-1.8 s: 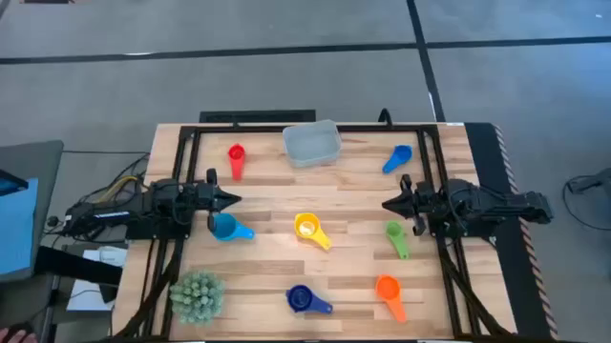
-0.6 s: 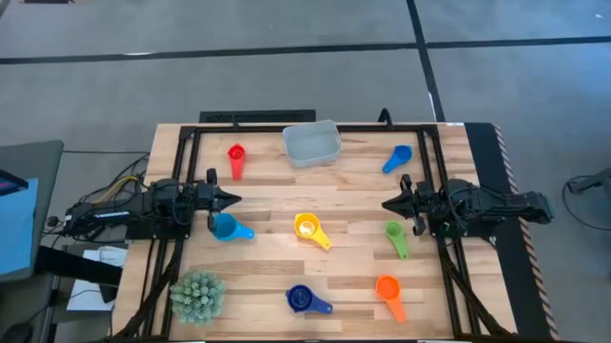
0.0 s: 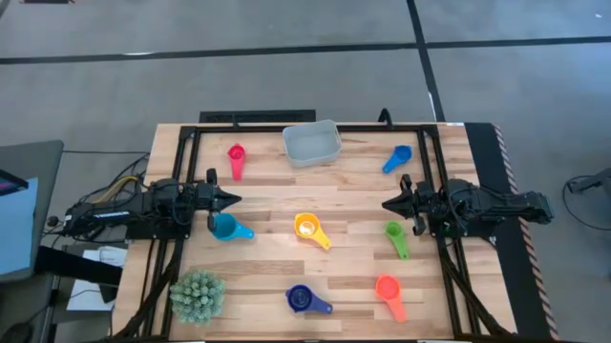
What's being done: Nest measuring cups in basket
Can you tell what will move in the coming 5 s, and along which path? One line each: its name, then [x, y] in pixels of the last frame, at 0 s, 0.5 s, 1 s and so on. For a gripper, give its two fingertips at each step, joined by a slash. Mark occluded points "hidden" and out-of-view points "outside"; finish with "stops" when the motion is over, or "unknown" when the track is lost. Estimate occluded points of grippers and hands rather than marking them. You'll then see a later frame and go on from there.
robot's left gripper: [241, 199]/[241, 199] [241, 199]/[241, 199] [241, 199]/[241, 199] [241, 199]/[241, 199] [241, 199]/[241, 199] [240, 189]/[240, 189] [240, 188]/[240, 188] [240, 187]/[240, 187] [239, 189]/[239, 189] [247, 187]/[249, 191] [238, 192]/[242, 197]
robot's right gripper: [382, 207]/[382, 204] [382, 207]/[382, 204] [382, 207]/[382, 204] [382, 207]/[382, 204] [382, 207]/[382, 204] [382, 207]/[382, 204] [382, 207]/[382, 204] [383, 196]/[383, 193] [399, 158]/[398, 157] [381, 167]/[381, 166] [357, 170]/[360, 165]

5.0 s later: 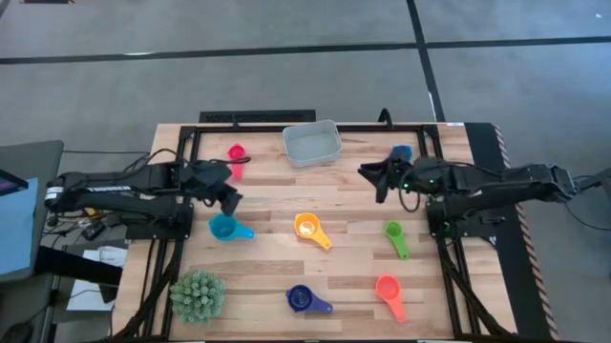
yellow measuring cup: [311, 230] [311, 230] [311, 230] [311, 230] [311, 230] [311, 230] [311, 230] [311, 230] [312, 230] [286, 226] [261, 225]
robot's left gripper: [238, 192]/[242, 197] [224, 202]/[230, 206] [224, 206]/[229, 210] [223, 208]/[228, 213] [221, 207]/[226, 211] [234, 205]/[239, 209] [281, 209]/[286, 212] [290, 214]/[296, 217] [295, 220]/[300, 222] [289, 218]/[289, 218] [232, 216]/[232, 216]
robot's right gripper: [357, 170]/[360, 165] [347, 189]/[353, 185] [323, 211]/[331, 205] [318, 208]/[327, 203] [315, 214]/[325, 210] [319, 218]/[329, 212] [348, 211]/[358, 203] [359, 209]/[368, 200] [364, 208]/[373, 199] [366, 204]/[371, 199] [365, 203]/[368, 200]

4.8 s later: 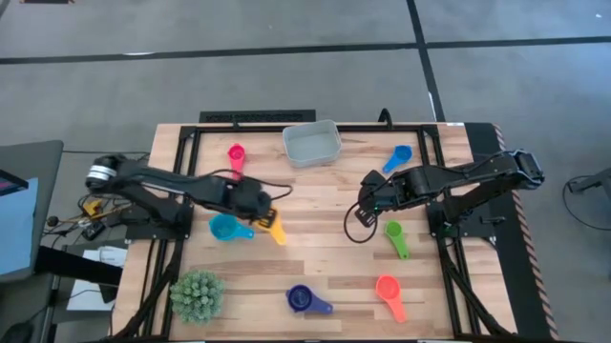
yellow measuring cup: [270, 224] [247, 225] [228, 227] stops
robot's left gripper: [258, 210]/[258, 210] [211, 212]/[211, 212] [209, 220]/[210, 221] [204, 224]/[210, 224] [220, 252]/[223, 254] [226, 256]/[228, 257] [227, 250]/[228, 251] [228, 244]/[229, 245] [229, 246]/[230, 246] [233, 231]/[234, 231] [249, 219]/[250, 220]
robot's right gripper: [365, 203]/[369, 199] [361, 200]/[364, 198] [361, 198]/[363, 196] [361, 198]/[363, 196] [322, 202]/[324, 200] [272, 218]/[273, 218] [247, 234]/[247, 234] [244, 235]/[244, 235] [251, 234]/[252, 233] [265, 221]/[266, 218] [312, 201]/[314, 199]

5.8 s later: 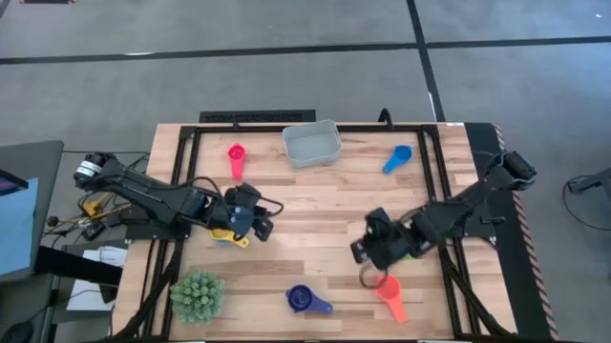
navy measuring cup: [307, 299] [307, 299] [307, 299] [307, 299] [307, 299] [305, 299] [304, 297] [302, 284] [292, 275] [272, 261] [249, 245]
robot's left gripper: [269, 210]/[272, 213] [292, 249]/[294, 253] [294, 269]/[296, 275] [294, 263]/[297, 271] [294, 277]/[296, 286] [295, 283]/[298, 291] [296, 280]/[296, 280] [294, 265]/[294, 265] [284, 259]/[284, 259] [244, 219]/[244, 219] [214, 211]/[214, 211]
robot's right gripper: [358, 243]/[358, 243] [377, 264]/[379, 264] [401, 266]/[404, 265] [412, 253]/[416, 251] [407, 266]/[418, 261] [406, 265]/[417, 261] [406, 264]/[417, 260] [409, 253]/[419, 249] [408, 250]/[418, 246] [404, 247]/[414, 243] [399, 240]/[409, 236]

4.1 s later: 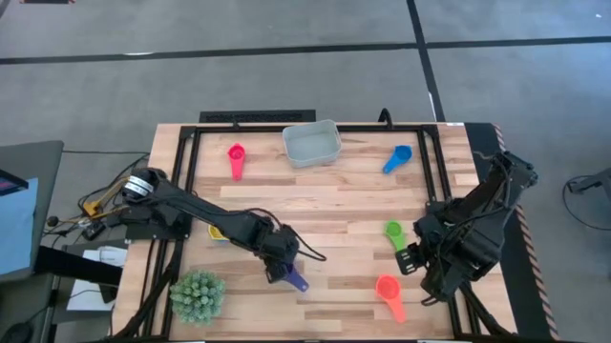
navy measuring cup: [289, 273] [267, 258] [245, 242] [227, 230] stops
robot's left gripper: [279, 255]/[279, 255] [234, 215]/[234, 215] [214, 214]/[214, 214] [217, 216]/[217, 218] [215, 211]/[219, 218] [232, 210]/[236, 215] [252, 235]/[255, 241] [287, 249]/[291, 254] [331, 250]/[335, 256] [351, 252]/[356, 257] [358, 246]/[363, 251]
robot's right gripper: [407, 249]/[417, 245] [404, 246]/[414, 243] [397, 238]/[408, 234] [392, 230]/[403, 225] [391, 228]/[402, 223] [388, 229]/[399, 224] [389, 250]/[400, 243] [403, 250]/[411, 242] [408, 244]/[416, 235] [407, 223]/[413, 213] [399, 223]/[403, 214]

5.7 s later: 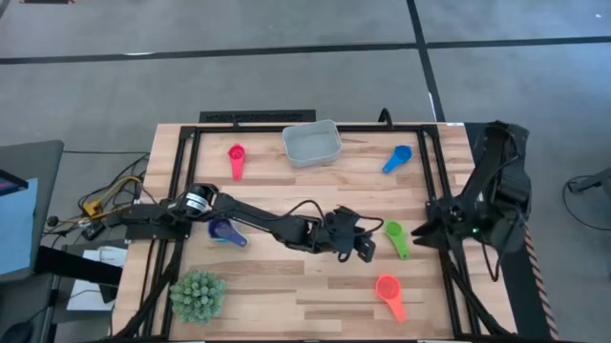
robot's left gripper: [367, 230]/[372, 234] [369, 242]/[374, 245] [376, 243]/[381, 246] [379, 240]/[384, 244] [386, 238]/[390, 243] [383, 233]/[388, 238] [390, 246]/[394, 251] [384, 264]/[387, 270] [379, 270]/[382, 276] [378, 277]/[382, 283] [376, 274]/[383, 283]

